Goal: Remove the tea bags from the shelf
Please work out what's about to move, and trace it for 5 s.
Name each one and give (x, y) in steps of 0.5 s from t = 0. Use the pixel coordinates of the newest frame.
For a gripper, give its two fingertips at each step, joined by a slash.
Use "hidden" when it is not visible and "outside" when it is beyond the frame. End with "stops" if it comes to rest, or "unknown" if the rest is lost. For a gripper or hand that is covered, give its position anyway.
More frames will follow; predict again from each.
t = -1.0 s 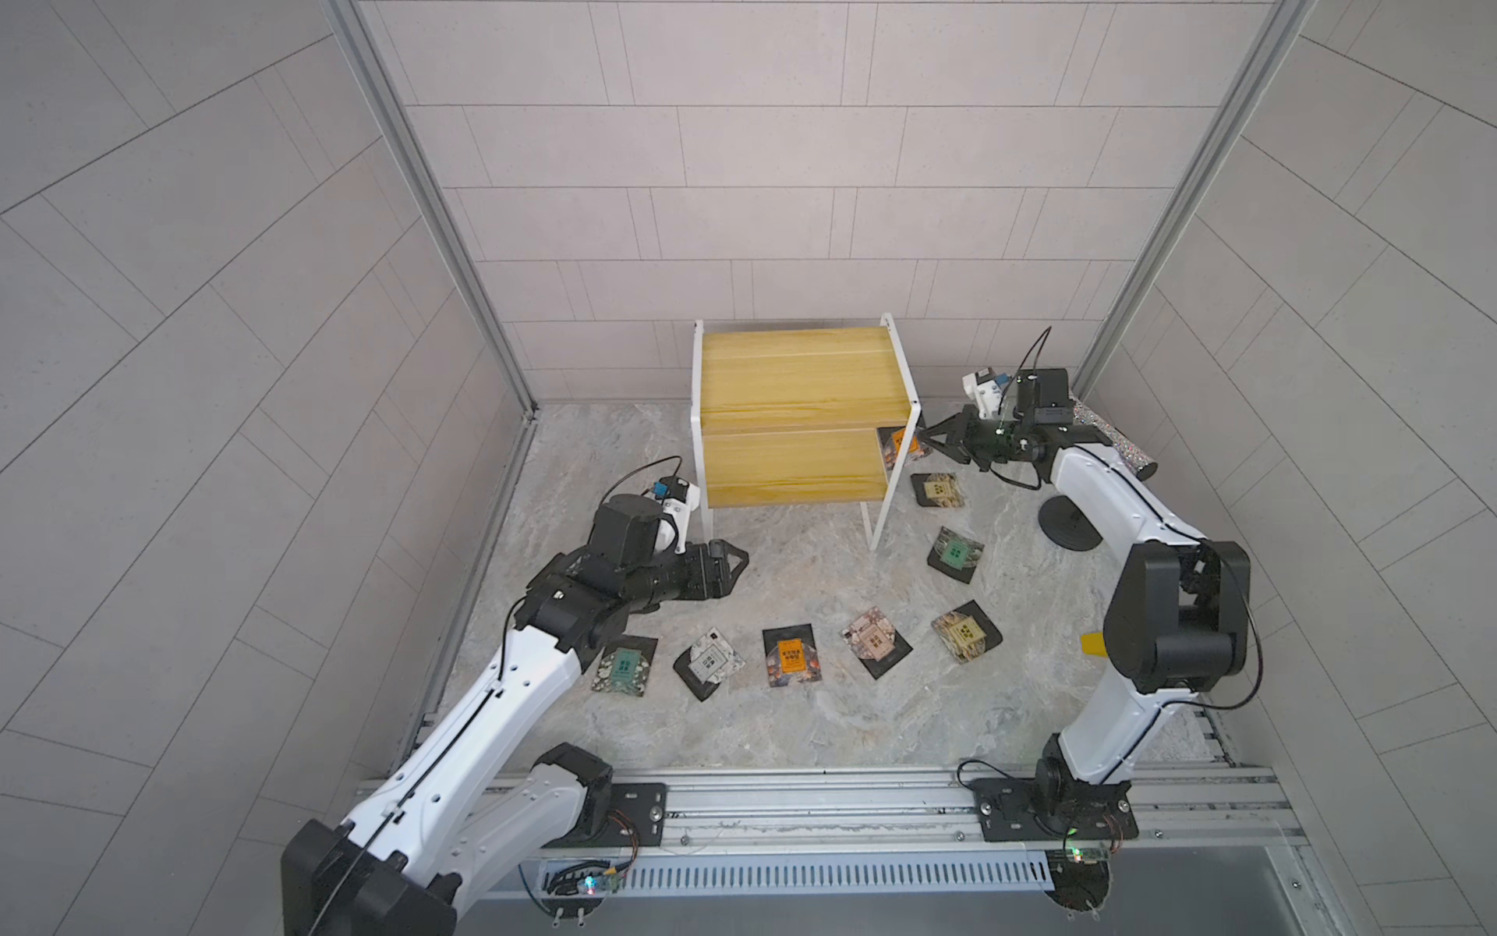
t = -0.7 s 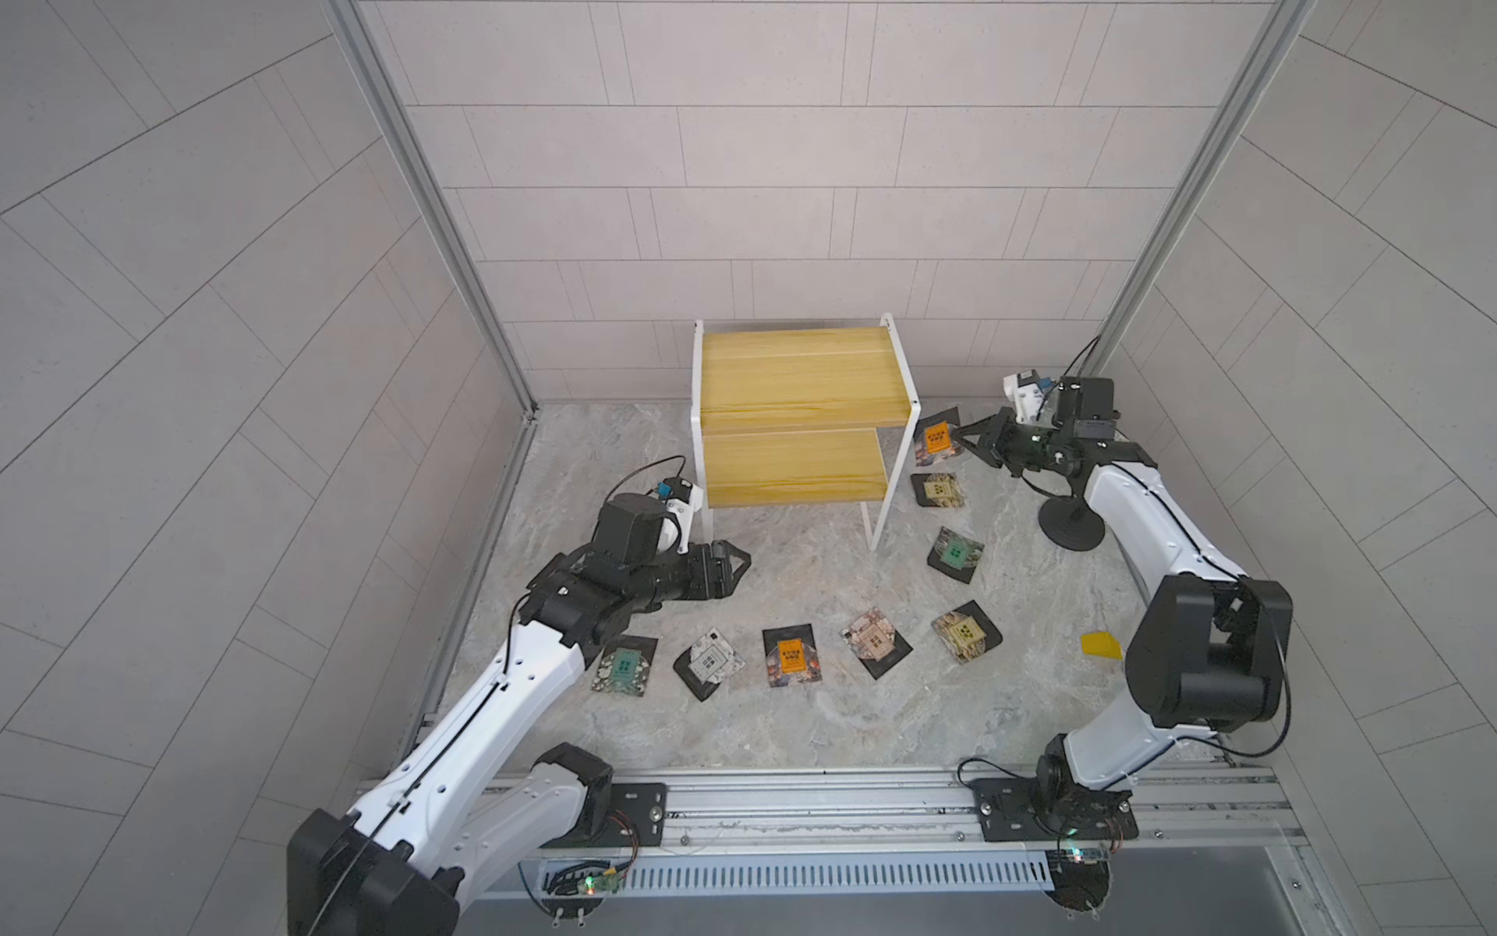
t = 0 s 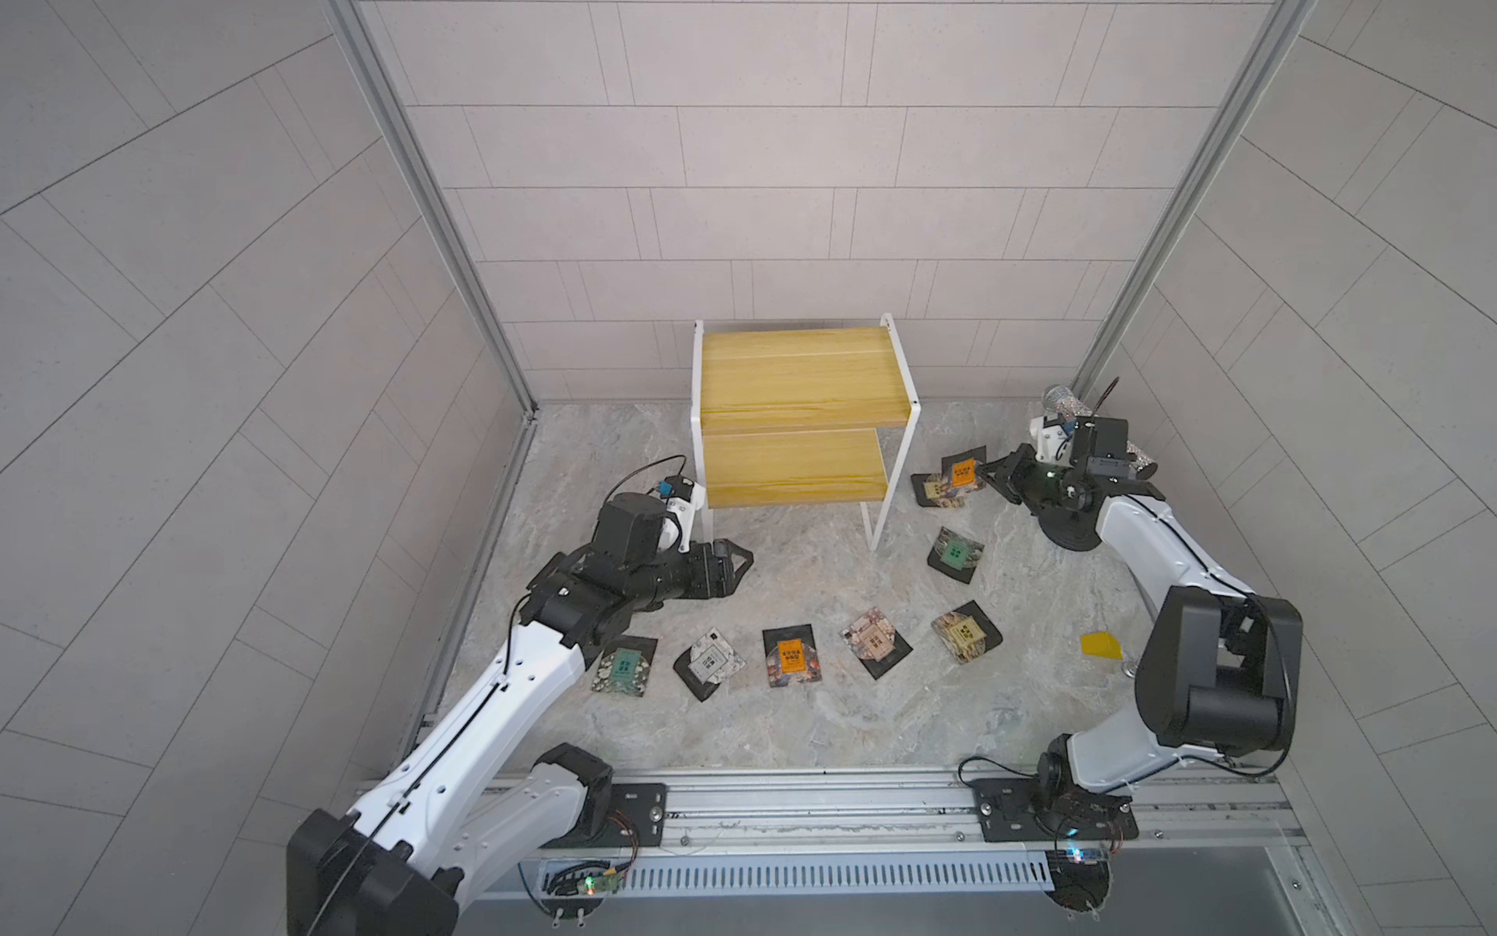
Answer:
black tea bag with orange label: (964, 473) (954, 515) (893, 565) (836, 576) (809, 571) stops
left gripper: (737, 585)/(753, 555) (734, 587)/(751, 557) (721, 594)/(737, 559) (706, 605)/(720, 567) (699, 614)/(713, 574) (696, 615)/(710, 575) (696, 613)/(708, 571) (699, 601)/(704, 559) (668, 553)/(661, 512) (635, 547)/(628, 510) (645, 558)/(638, 525)
right gripper: (980, 473)/(980, 468) (973, 517)/(973, 512) (907, 565)/(907, 561) (850, 576)/(850, 572) (823, 573)/(823, 568) (831, 570)/(828, 560) (863, 569)/(851, 543) (898, 571)/(882, 534) (975, 520)/(968, 480) (998, 541)/(1012, 506) (978, 573)/(987, 540)

